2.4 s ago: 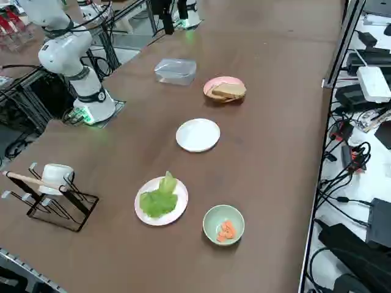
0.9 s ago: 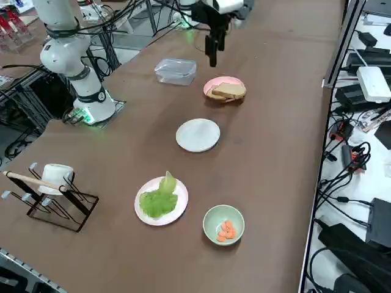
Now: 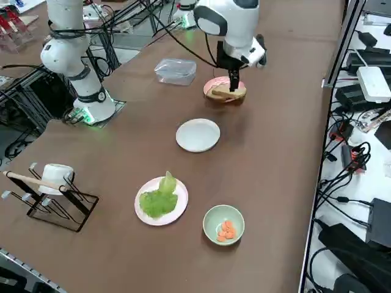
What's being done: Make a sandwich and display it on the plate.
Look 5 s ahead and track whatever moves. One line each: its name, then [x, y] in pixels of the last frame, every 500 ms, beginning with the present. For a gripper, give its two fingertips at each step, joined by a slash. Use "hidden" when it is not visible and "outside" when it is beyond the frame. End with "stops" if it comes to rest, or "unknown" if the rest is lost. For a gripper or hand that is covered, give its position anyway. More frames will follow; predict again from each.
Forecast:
slice of bread: [229, 90] [229, 90] [229, 90] [229, 90] [229, 90] [229, 90] [229, 90] [229, 90] [229, 90] [230, 89] [235, 82]
gripper: [232, 91]/[231, 73] [247, 96]/[244, 78] [249, 96]/[246, 78] [246, 100]/[243, 83] [243, 103]/[241, 85] [241, 105]/[239, 87] [240, 104]/[238, 86] [239, 103]/[237, 86] [239, 100]/[237, 90] [238, 96]/[238, 94] [241, 93]/[241, 91]

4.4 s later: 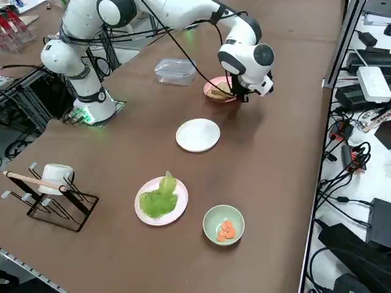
slice of bread: [229, 90] [233, 83] [238, 77] [240, 75] [232, 87] [223, 100] [216, 109] [208, 115] [201, 120] [201, 122] [201, 124]
gripper: [238, 96]/[238, 94] [240, 94]/[240, 93] [247, 82]/[247, 81] [247, 75]/[248, 73] [238, 81]/[238, 80] [226, 100]/[227, 99] [214, 116]/[215, 115] [203, 123]/[204, 122] [193, 124]/[195, 123] [193, 123]/[194, 122] [192, 128]/[193, 127]

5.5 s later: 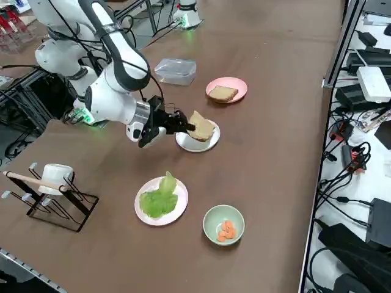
slice of bread: [200, 126] [200, 128] [198, 130] [196, 133] [195, 135] [195, 136] [194, 137] [194, 137] [194, 137] [194, 137] hidden
gripper: [192, 130]/[193, 129] [191, 132]/[192, 132] [189, 135]/[190, 134] [185, 138]/[190, 133] [178, 144]/[188, 132] [173, 149]/[183, 132] [166, 158]/[177, 136] [163, 171]/[172, 145] [180, 193]/[184, 166] [207, 201]/[203, 176] [218, 215]/[209, 193]

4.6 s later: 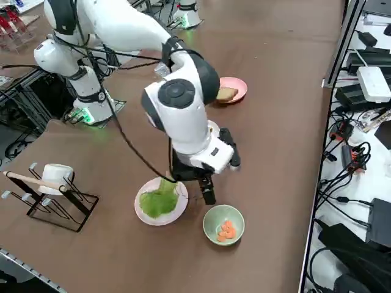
light green bowl: [224, 225] [224, 225] [223, 226] [223, 227] [222, 228] [231, 196] [226, 166] [216, 136] [208, 113] [205, 111] [202, 111]
orange sausage slices: [226, 231] [226, 231] [225, 233] [224, 235] [222, 237] [231, 206] [226, 175] [216, 144] [208, 119] [204, 116] [203, 114]
gripper: [212, 203]/[206, 179] [218, 216]/[208, 194] [217, 220]/[208, 199] [215, 220]/[210, 209] [216, 214]/[216, 213] [225, 188]/[224, 188] [223, 137]/[223, 136] [213, 111]/[213, 111] [209, 99]/[209, 98] [205, 95]/[205, 95] [205, 96]/[205, 96]

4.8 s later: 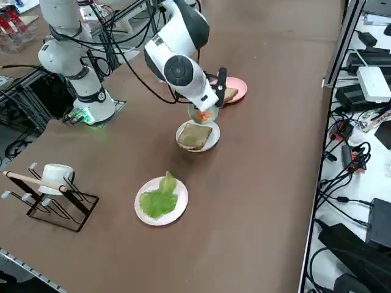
light green bowl: [203, 110] [201, 111] [199, 111] [198, 112] [198, 113] [197, 115] [196, 116] [195, 117] [195, 117] [194, 116] [192, 115]
orange sausage slices: [203, 114] hidden hidden hidden hidden [199, 121] [199, 123] [199, 125] [199, 131] [198, 133] [198, 134]
gripper: [205, 95]/[205, 94] [204, 97]/[204, 96] [199, 98]/[199, 97] [197, 100]/[197, 99] [194, 101]/[194, 101] [195, 102]/[194, 101] [193, 103]/[193, 102] [191, 106]/[191, 105] [190, 106]/[190, 105] [189, 107]/[189, 106] [185, 104]/[185, 103]

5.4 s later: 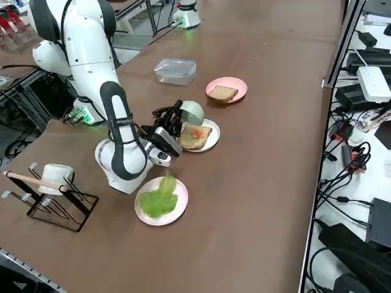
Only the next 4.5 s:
light green bowl: [191, 114] [192, 116] [193, 118] [194, 127] [199, 151] [205, 182] [204, 207] [205, 219] [209, 221] [214, 224]
gripper: [183, 103]/[183, 103] [182, 104]/[181, 103] [186, 106]/[186, 105] [188, 111]/[188, 111] [198, 129]/[198, 128] [205, 164]/[205, 163] [201, 190]/[200, 189] [202, 203]/[201, 203] [205, 210]/[204, 209] [211, 209]/[211, 209]

